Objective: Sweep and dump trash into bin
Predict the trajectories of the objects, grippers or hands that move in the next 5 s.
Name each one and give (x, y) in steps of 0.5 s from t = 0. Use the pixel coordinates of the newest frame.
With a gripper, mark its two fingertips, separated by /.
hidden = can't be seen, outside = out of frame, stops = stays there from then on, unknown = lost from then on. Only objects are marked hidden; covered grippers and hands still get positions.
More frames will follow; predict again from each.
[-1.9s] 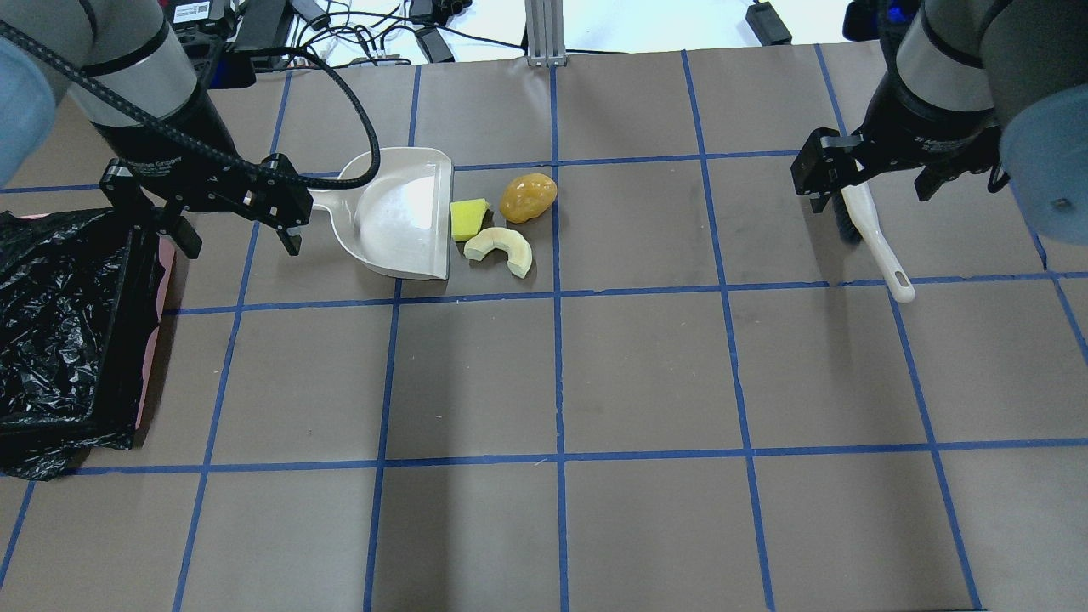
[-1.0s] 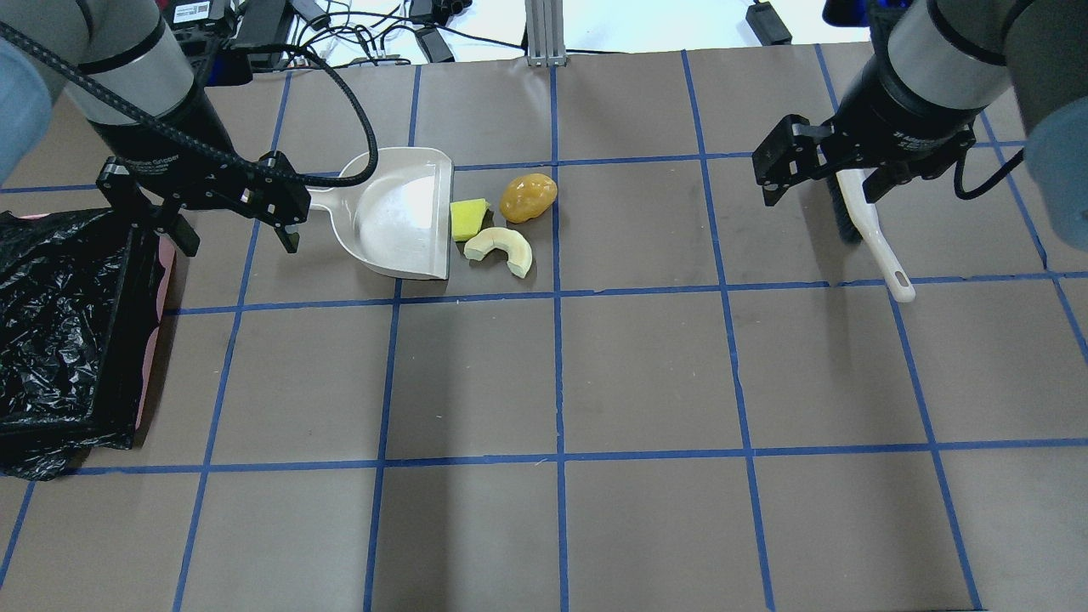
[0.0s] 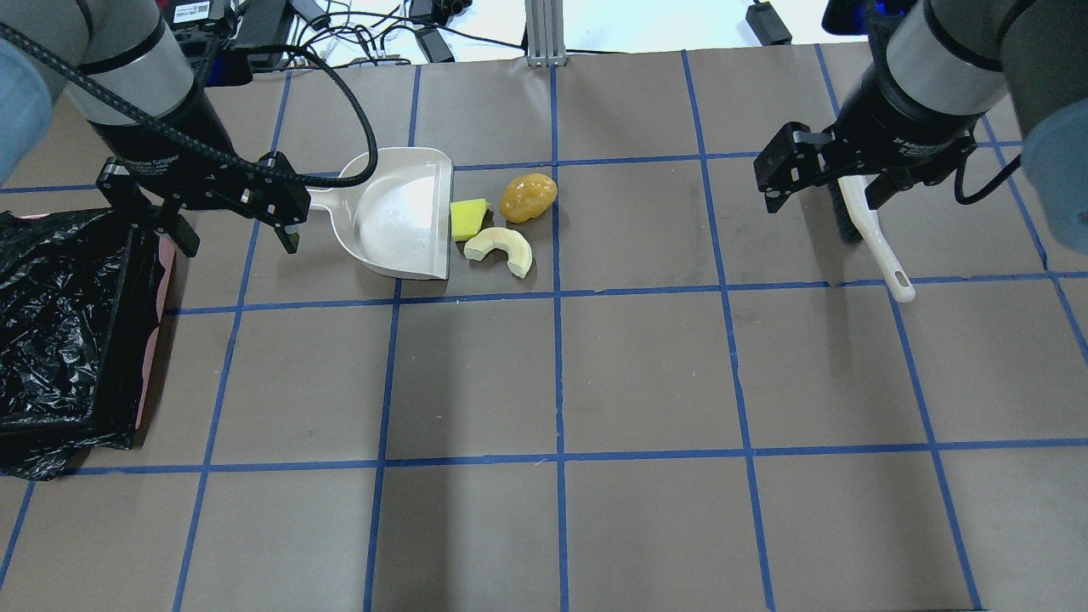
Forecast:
robot's left gripper: (201, 251)/(293, 247) (201, 251)/(292, 247) (201, 251)/(292, 247) (201, 251)/(292, 247) (200, 251)/(292, 246) (199, 249)/(291, 244) (200, 249)/(292, 244) (203, 244)/(292, 243) (225, 213)/(297, 227) (233, 195)/(276, 230) (249, 180)/(265, 228)
robot's right gripper: (771, 205)/(863, 203) (778, 201)/(870, 199) (873, 197)/(962, 195) (937, 234)/(1020, 232) (933, 265)/(1010, 264) (914, 276)/(984, 275) (878, 280)/(944, 278) (865, 283)/(926, 281) (865, 286)/(918, 284) (879, 287)/(898, 286) (888, 270)/(906, 269)

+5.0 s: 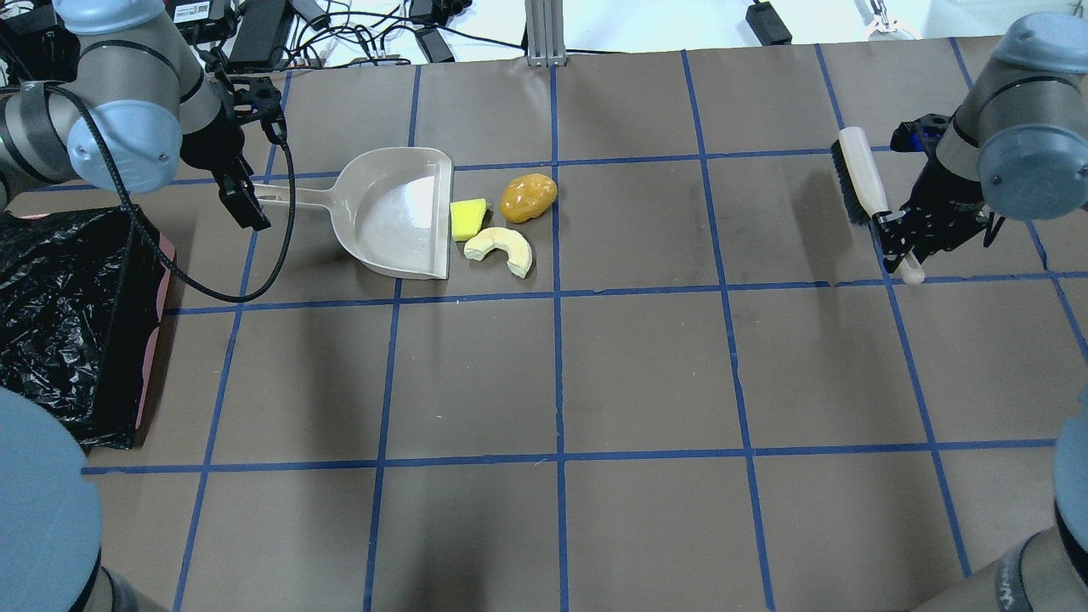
white hand brush with black bristles: (870, 195) (848, 183) (794, 179) (743, 182) (693, 185) (642, 189) (616, 204) (589, 219) (563, 228) (531, 228) (496, 230)
orange-brown potato: (529, 197) (529, 197) (529, 197) (529, 197) (529, 197) (529, 197) (529, 197) (529, 197) (524, 197) (507, 194) (495, 192)
robot's left gripper: (249, 181)/(265, 228) (260, 179)/(266, 228) (269, 172)/(269, 221) (286, 178)/(282, 225) (293, 185)/(288, 230) (294, 200)/(291, 221) stops
robot's right gripper: (888, 271)/(906, 270) (868, 256)/(886, 255) (808, 252)/(825, 252) (747, 251)/(764, 250) (694, 250)/(713, 249) (638, 261)/(656, 262) (594, 276)/(611, 278) (573, 288)/(590, 290) (559, 296)/(576, 298) (526, 295)/(543, 298) (485, 294)/(502, 298)

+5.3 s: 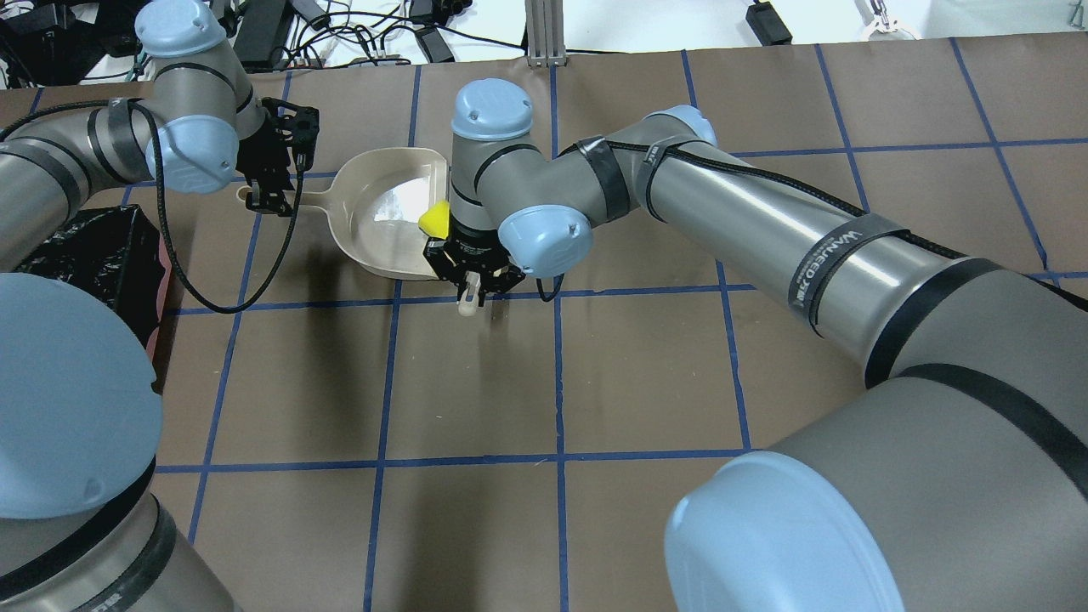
white hand brush with black bristles: (476, 233) (447, 234) (424, 240) (403, 242) (388, 245) (383, 244) (396, 243) (414, 243) (430, 243) (446, 240) (465, 231)
yellow sponge piece: (437, 221) (414, 224) hidden hidden hidden hidden hidden hidden (377, 235) stops
robot's right gripper: (464, 297)/(481, 302) (426, 296)/(443, 302) (395, 300)/(411, 306) (359, 298)/(376, 305) (337, 300)/(354, 308) (330, 298)/(348, 306) (348, 302)/(366, 310) (379, 307)/(397, 315) (401, 308)/(419, 316) (423, 307)/(441, 315) (446, 302)/(464, 308)

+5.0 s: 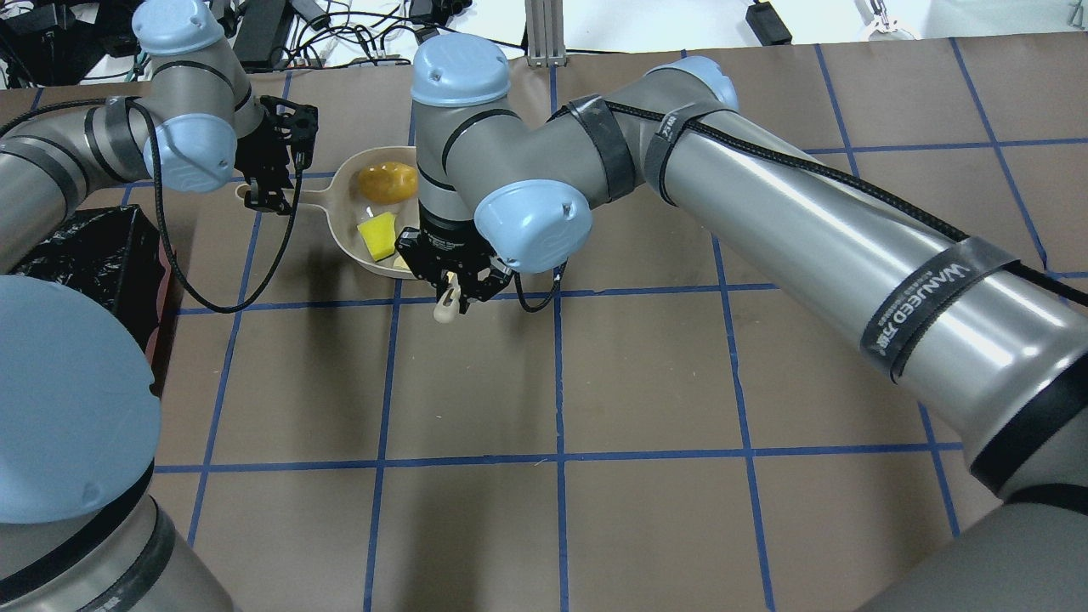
white hand brush with black bristles: (464, 231) (484, 233) (494, 246) (496, 257) (496, 266) (491, 276) (468, 307) (444, 335) (427, 340) (423, 342) (419, 345)
robot's right gripper: (445, 302)/(464, 309) (469, 304)/(487, 311) (477, 319)/(496, 326) (479, 328)/(497, 335) (476, 333)/(493, 341) (464, 342)/(480, 351) (424, 367)/(438, 379) (379, 386)/(390, 400) (354, 382)/(364, 397) stops

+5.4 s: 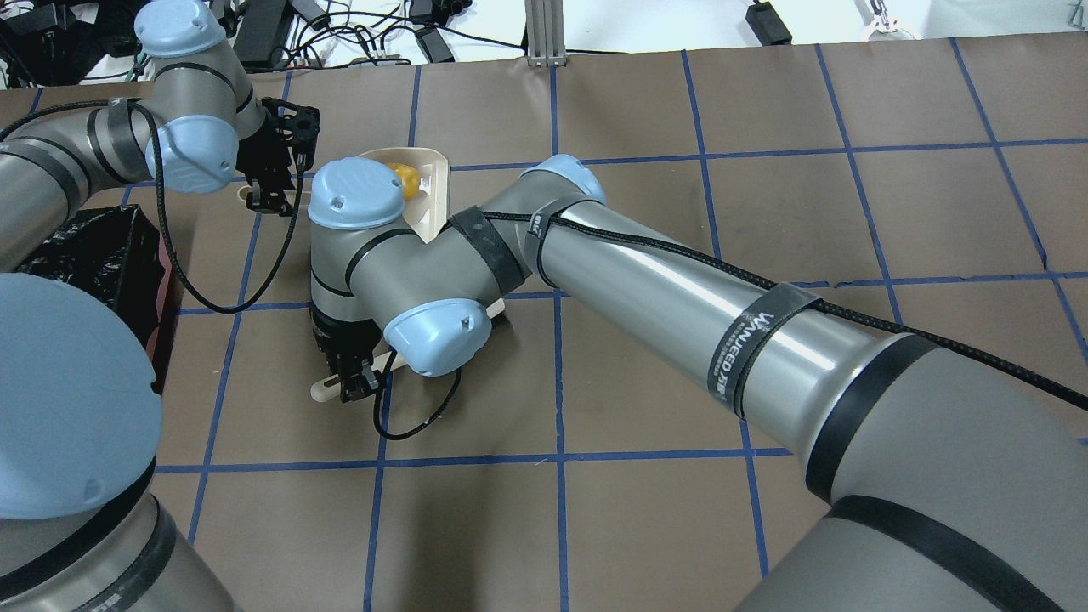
beige dustpan: (379, 211) (379, 211) (379, 211) (379, 211) (379, 211) (379, 211) (378, 210) (374, 207) (327, 200) (270, 193) (147, 233)
white hand brush with black bristles: (416, 347) (407, 331) (402, 309) (401, 288) (396, 270) (392, 257) (410, 261) (459, 264) (547, 220) (638, 167) (747, 143)
yellow sponge piece: hidden hidden hidden hidden hidden hidden hidden (362, 216) (313, 214) (252, 211) hidden
orange-brown potato: (389, 184) (389, 184) (389, 184) hidden hidden hidden hidden hidden hidden (267, 162) (148, 196)
pale curved melon slice: hidden hidden hidden hidden (404, 254) (395, 242) (396, 236) hidden hidden (282, 223) (160, 266)
robot's left gripper: (292, 199)/(289, 216) (292, 199)/(289, 216) (292, 199)/(289, 216) (292, 199)/(289, 216) (292, 199)/(290, 216) (292, 199)/(289, 216) (292, 198)/(289, 215) (288, 195)/(286, 212) (268, 189)/(267, 206) (174, 196)/(171, 215) outside
robot's right gripper: (339, 383)/(348, 398) (330, 371)/(340, 386) (326, 351)/(337, 365) (327, 330)/(338, 343) (316, 305)/(327, 319) (308, 289)/(318, 304) (320, 294)/(330, 309) (382, 315)/(395, 328) (494, 291)/(512, 299) (621, 241)/(643, 244) (757, 207)/(779, 207)

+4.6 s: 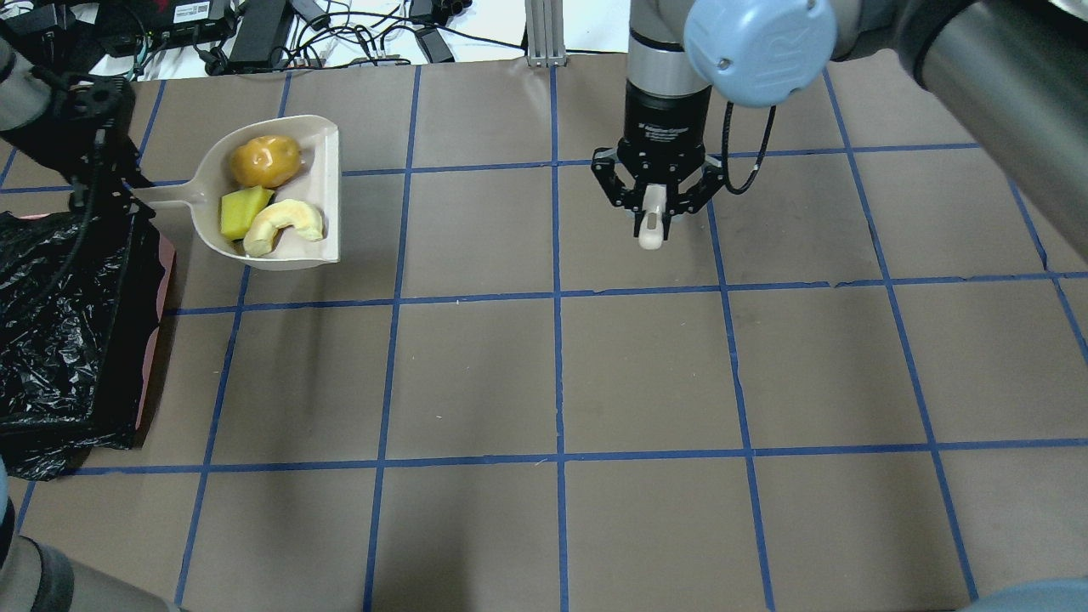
beige dustpan: (262, 192) (129, 239) (3, 285) (0, 308) (0, 310) (0, 309) (21, 260) (152, 192) (292, 173) (379, 189) (386, 199)
white hand brush with black bristles: (651, 160) (762, 141) (867, 124) (869, 157) (864, 176) (867, 187) (864, 194) (864, 197) (863, 200) (862, 202) (860, 209)
yellow sponge piece: (243, 211) hidden hidden hidden hidden (43, 311) stops
orange-brown potato: (267, 162) (129, 202) (0, 240) hidden (87, 299) (105, 297) hidden (105, 297) stops
pale curved melon slice: (282, 223) (140, 273) (7, 320) hidden (25, 358) (81, 348) (85, 338) stops
robot's left gripper: (153, 200)/(150, 219) outside outside outside outside outside outside outside (210, 172)/(210, 193) (280, 188)/(279, 206) (295, 197)/(293, 215)
robot's right gripper: (639, 235)/(661, 237) (778, 205)/(800, 204) (882, 206)/(903, 205) (881, 235)/(901, 234) (881, 249)/(900, 249) (884, 258)/(902, 257) (881, 265)/(899, 265) (882, 267)/(900, 267) (880, 271)/(898, 271) (880, 271)/(899, 271) (866, 266)/(922, 265)

